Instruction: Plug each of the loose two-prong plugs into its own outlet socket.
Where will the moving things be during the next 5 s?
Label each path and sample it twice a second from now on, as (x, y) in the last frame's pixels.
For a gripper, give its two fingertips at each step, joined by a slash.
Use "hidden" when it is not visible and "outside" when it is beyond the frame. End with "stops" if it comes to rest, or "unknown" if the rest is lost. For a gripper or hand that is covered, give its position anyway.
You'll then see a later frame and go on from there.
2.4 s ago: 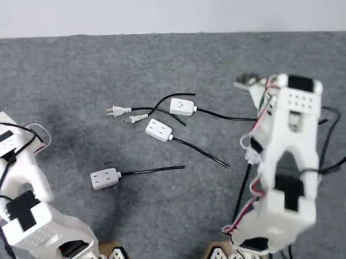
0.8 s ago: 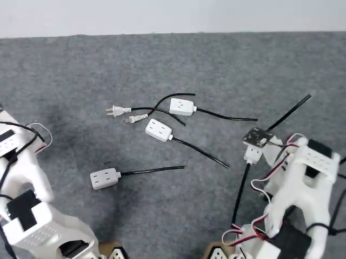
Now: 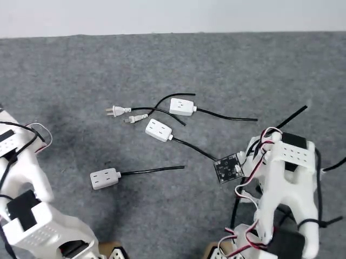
white two-prong plug with black cord: (254, 200) (254, 199) (255, 200) (255, 200) (256, 200) (257, 198) (257, 199) (259, 190) (260, 182) stops
right gripper: (259, 190)/(265, 178) (251, 195)/(263, 189) (257, 197)/(268, 199) (265, 197)/(273, 208) (266, 196)/(272, 206) (267, 195)/(272, 203) (267, 196)/(271, 202) (270, 188)/(273, 193) (268, 182)/(272, 186) stops

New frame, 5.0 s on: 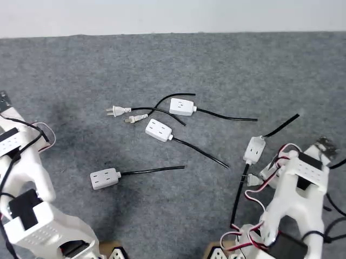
white two-prong plug with black cord: (261, 182) (257, 184) (252, 186) (262, 169) (223, 176) (217, 174) (217, 174) (217, 174) (218, 174) stops
left gripper: (48, 141)/(37, 150) (48, 141)/(38, 150) (49, 141)/(38, 151) (49, 141)/(38, 151) (49, 141)/(38, 151) (49, 141)/(38, 151) (49, 141)/(38, 151) (49, 142)/(38, 151) (57, 140)/(45, 149) (103, 129)/(89, 141) (154, 120)/(139, 136)
right gripper: (268, 180)/(271, 186) (264, 180)/(268, 186) (261, 181)/(265, 186) (262, 166)/(267, 169) (220, 169)/(226, 169) (211, 165)/(216, 163) (210, 164)/(216, 162) (212, 169)/(218, 167) (213, 169)/(219, 167) stops

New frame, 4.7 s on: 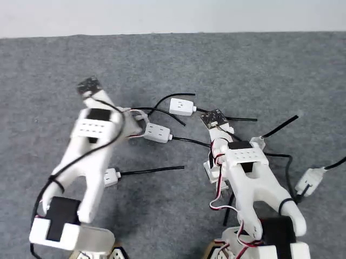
white two-prong plug with black cord: (221, 175) (221, 175) (221, 175) (221, 175) (221, 175) (221, 175) (223, 176) (233, 180) (240, 182) (246, 183) (246, 183)
white outlet socket with black cord: (170, 137) (170, 137) (173, 138) (176, 159) (178, 168) (169, 150) (162, 149) (160, 139) (163, 151) (168, 160) (171, 161)
joined white socket and plug with black cords: (254, 151) (254, 151) (254, 151) (254, 151) (254, 151) (254, 151) (254, 151) (255, 151) (259, 153) stops
left gripper: (138, 123)/(123, 136) (164, 118)/(149, 135) (168, 120)/(155, 137) (178, 146)/(163, 148) (181, 158)/(166, 157) (173, 136)/(156, 135) (165, 133)/(147, 132) (163, 122)/(146, 122) (167, 134)/(151, 133) (171, 143)/(155, 143) (173, 143)/(156, 144)
right gripper: (216, 169)/(222, 167) (216, 169)/(222, 167) (216, 169)/(222, 167) (216, 169)/(222, 167) (216, 169)/(222, 167) (216, 169)/(222, 167) (218, 170)/(224, 168) (229, 174)/(235, 173) (236, 176)/(242, 176) (243, 179)/(249, 178) (243, 179)/(249, 178)

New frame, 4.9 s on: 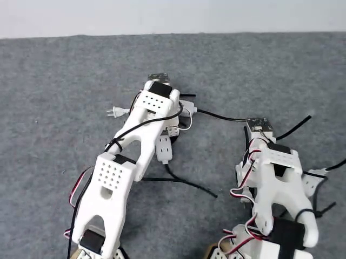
white two-prong plug with black cord: (246, 183) (246, 183) (245, 183) (245, 183) (245, 183) (245, 183) (245, 182) (233, 175) (194, 160) (180, 158) (176, 155)
left gripper: (172, 142)/(156, 144) (179, 145)/(157, 142) (171, 146)/(150, 142) (174, 146)/(155, 143) (179, 146)/(161, 144) (176, 147)/(160, 143) (173, 147)/(159, 142) (153, 165)/(144, 153) (137, 171)/(131, 160) (141, 173)/(135, 161) (139, 182)/(134, 170)
right gripper: (243, 179)/(249, 178) (242, 178)/(248, 178) (242, 178)/(248, 178) (242, 178)/(248, 178) (242, 178)/(248, 178) (242, 178)/(248, 178) (241, 177)/(247, 177) (229, 172)/(235, 170) (192, 163)/(198, 160) (178, 161)/(184, 158) (174, 159)/(180, 155)

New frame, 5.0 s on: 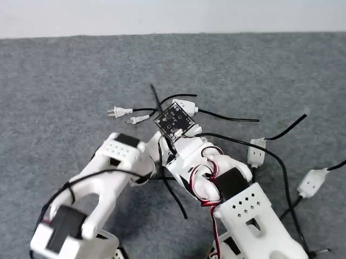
white two-prong plug with black cord: (176, 155) hidden hidden (179, 141) (173, 136) (171, 135) (170, 134) (169, 136) (169, 139) (168, 141) (169, 143)
left gripper: (139, 182)/(134, 170) (140, 183)/(133, 172) (132, 175)/(121, 169) (123, 167)/(110, 166) (123, 167)/(110, 166) (123, 167)/(110, 166) (123, 167)/(110, 166) (123, 167)/(110, 166) (123, 167)/(110, 166) (119, 163)/(105, 163) (100, 146)/(85, 150)
right gripper: (174, 159)/(180, 155) (179, 152)/(185, 148) (177, 147)/(183, 144) (176, 142)/(182, 140) (170, 138)/(176, 136) (169, 137)/(175, 135) (168, 137)/(174, 134) (167, 139)/(173, 136) (166, 141)/(172, 138) (164, 143)/(170, 141) (164, 145)/(170, 145)

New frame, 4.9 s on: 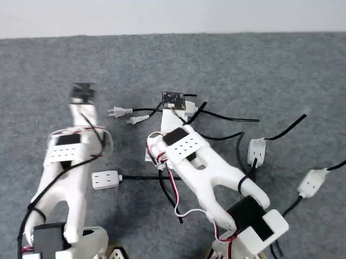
white two-prong plug with black cord: (169, 144) (171, 141) (201, 125) hidden hidden hidden hidden hidden hidden hidden hidden
white outlet socket with black cord: (164, 169) (164, 165) (196, 153) (289, 176) hidden hidden hidden hidden hidden hidden hidden
joined white socket and plug with black cords: (259, 152) (258, 152) (258, 152) (260, 152) (273, 156) (273, 156) hidden hidden hidden hidden hidden
left gripper: (104, 148)/(88, 151) (87, 139)/(72, 145) (88, 139)/(73, 145) (92, 138)/(77, 144) (101, 141)/(85, 147) (105, 157)/(88, 160) (116, 166)/(95, 173) (131, 172)/(106, 188) (134, 165)/(107, 185) (133, 170)/(103, 187) (132, 176)/(98, 189)
right gripper: (164, 145)/(170, 146) (164, 144)/(171, 144) (194, 130)/(201, 131) (289, 152)/(295, 154) (306, 176)/(313, 180) (287, 173)/(298, 178) (270, 172)/(284, 176) (255, 173)/(271, 173) (247, 174)/(263, 173) (244, 179)/(259, 175) (241, 185)/(256, 178)

